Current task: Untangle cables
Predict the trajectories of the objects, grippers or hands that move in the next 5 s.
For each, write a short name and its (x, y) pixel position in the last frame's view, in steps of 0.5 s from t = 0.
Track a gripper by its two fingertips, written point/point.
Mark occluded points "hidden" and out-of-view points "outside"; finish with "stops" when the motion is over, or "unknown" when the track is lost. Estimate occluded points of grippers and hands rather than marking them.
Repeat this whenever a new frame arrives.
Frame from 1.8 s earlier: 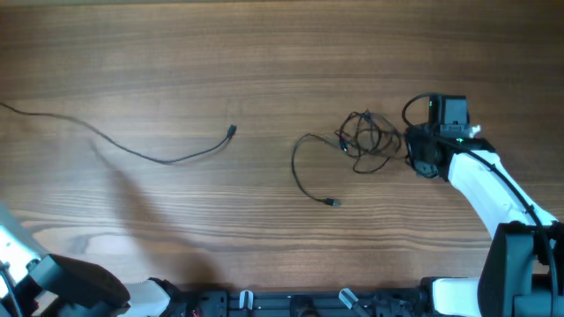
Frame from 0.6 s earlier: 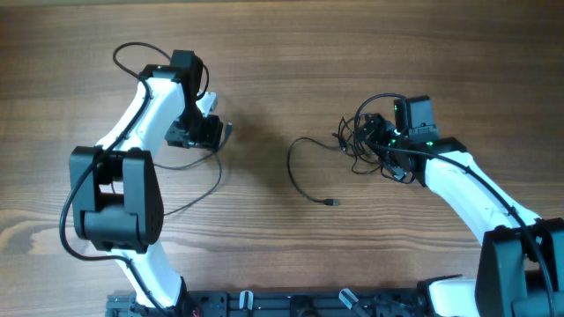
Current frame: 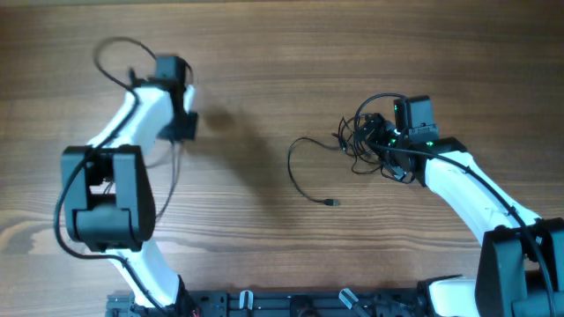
black cable: (150, 172) (113, 134) (75, 97) (53, 75) (54, 74) (55, 73) (55, 73) (55, 73) hidden hidden (55, 73)
thin black USB cable: (344, 155) (343, 155) (342, 155) (342, 155) (340, 154) (329, 153) (313, 151) (303, 140) (256, 92) (334, 163) (379, 188)
black cable: (368, 139) (368, 139) (367, 139) (367, 139) (362, 138) (348, 135) (334, 130) (343, 124) (392, 101) (368, 167) (322, 183)
robot's left gripper: (176, 135)/(177, 135) (6, 9)/(6, 9) (32, 45)/(67, 19) (259, 92)/(295, 79) (322, 149)/(346, 132) (306, 118)/(306, 118) (306, 124)/(306, 124) (302, 124)/(302, 124) (102, 26)/(102, 26) (19, 57)/(20, 54) (226, 75)/(245, 62)
robot's right gripper: (359, 131)/(386, 158) (358, 130)/(385, 158) (354, 126)/(380, 154) (415, 115)/(440, 147) (417, 125)/(443, 158) (345, 131)/(367, 124) (323, 126)/(343, 135) (318, 110)/(323, 120) (480, 115)/(480, 115) (483, 143)/(488, 166) (437, 168)/(460, 204)

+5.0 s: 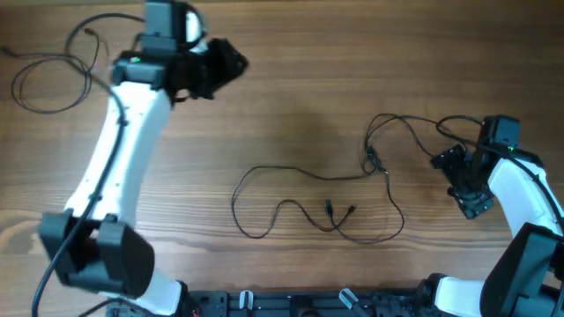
thin black USB cable: (379, 188) (379, 188) (379, 188) (371, 175) (347, 127) (341, 114) (361, 79) (181, 114) (187, 123) (201, 127) (199, 124)
black cable: (322, 183) (322, 183) (322, 183) (315, 182) (289, 179) (308, 171) (405, 144) (300, 166) (287, 165) stops
robot's left gripper: (226, 75)/(245, 62) (318, 102)/(332, 100) (367, 145)/(376, 148) (356, 137)/(356, 137) (336, 75)/(336, 75) (329, 67)/(329, 67) (233, 53)/(233, 53) (2, 36)/(2, 36) (144, 50)/(145, 50) (206, 107)/(239, 111) (202, 117)/(216, 148)
robot's right gripper: (437, 168)/(460, 204) (406, 111)/(422, 138) (416, 125)/(434, 158) (413, 130)/(434, 160) (344, 132)/(361, 128) (312, 112)/(323, 111) (473, 102)/(473, 102) (471, 125)/(478, 136) (318, 121)/(348, 127) (317, 122)/(347, 130) (320, 127)/(351, 136)

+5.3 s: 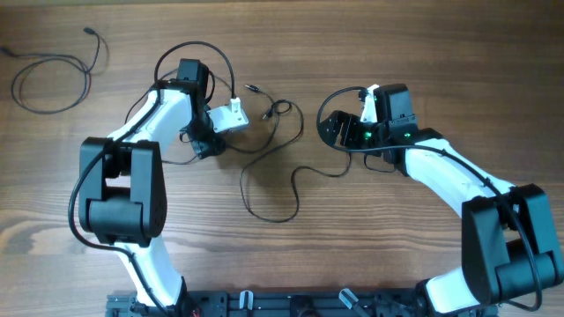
thin black USB cable: (199, 123) (200, 129) (199, 132) (195, 132) (191, 137) (186, 145) (182, 153) (179, 129) (177, 96) (175, 63) (171, 69)
black cable: (287, 165) (287, 165) (287, 164) (287, 163) (293, 159) (301, 152) (310, 146) (330, 145) (352, 147) (374, 148) (374, 148)
robot's left gripper: (211, 134)/(219, 154) (232, 151)/(232, 152) (217, 145)/(217, 145) (216, 145)/(216, 145) (220, 149)/(220, 149) (220, 151)/(221, 151) (199, 179)/(199, 180) (206, 160)/(206, 159) (187, 9)/(188, 9) (170, 53)/(195, 45) (313, 101)/(352, 92)
robot's right gripper: (321, 127)/(352, 136) (315, 112)/(341, 111) (269, 106)/(278, 117) (271, 116)/(271, 119) (280, 91)/(283, 111) (274, 92)/(275, 98) (325, 92)/(326, 93) (401, 118)/(420, 141) (378, 120)/(407, 144) (380, 121)/(410, 146) (464, 72)/(497, 108)

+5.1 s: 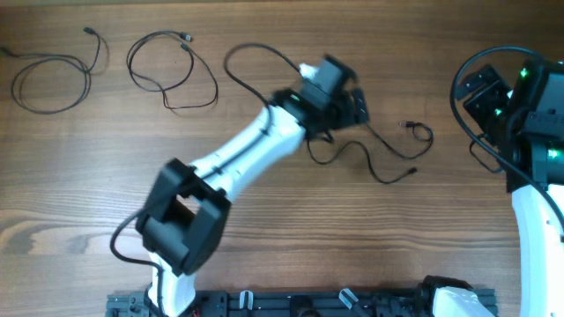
black cable: (374, 148) (374, 148) (373, 147) (352, 145) (207, 147) (36, 183) (52, 183) (48, 185) (44, 187) stops
robot's left gripper: (324, 119)/(364, 108) (333, 125)/(369, 101) (357, 155)/(379, 123) (335, 146)/(335, 146) (177, 123)/(177, 123) outside (87, 183)/(91, 144) (108, 120)/(145, 84) (92, 246)/(137, 212) outside outside/(124, 311)
robot's right gripper: (467, 78)/(499, 115) (458, 94)/(491, 130) (449, 97)/(481, 133) (447, 99)/(481, 133) (452, 93)/(486, 128) (454, 88)/(486, 124) stops

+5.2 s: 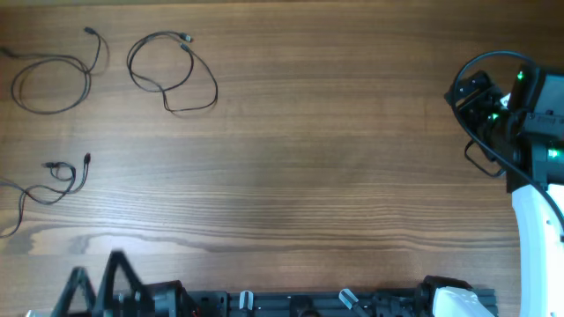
robot's left gripper: (79, 262)/(118, 243) (105, 193)/(138, 172) (117, 178)/(148, 159) (131, 169)/(174, 160) (139, 173)/(179, 164) (139, 173)/(180, 164) (143, 172)/(185, 165) (140, 168)/(189, 169) stops
robot's right gripper: (454, 85)/(482, 124) (454, 85)/(481, 124) (454, 85)/(481, 124) (454, 85)/(481, 124) (454, 85)/(481, 124) (454, 85)/(481, 124) (454, 85)/(481, 124) (454, 85)/(481, 124) (454, 85)/(481, 124) (457, 116)/(484, 149) (443, 152)/(475, 165)

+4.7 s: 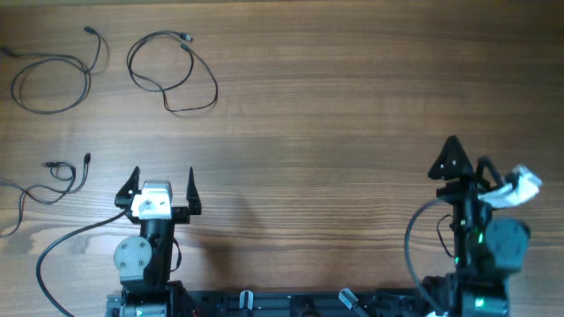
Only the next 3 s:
robot's right gripper: (451, 137)/(481, 157) (432, 156)/(472, 166) (425, 158)/(473, 164) stops

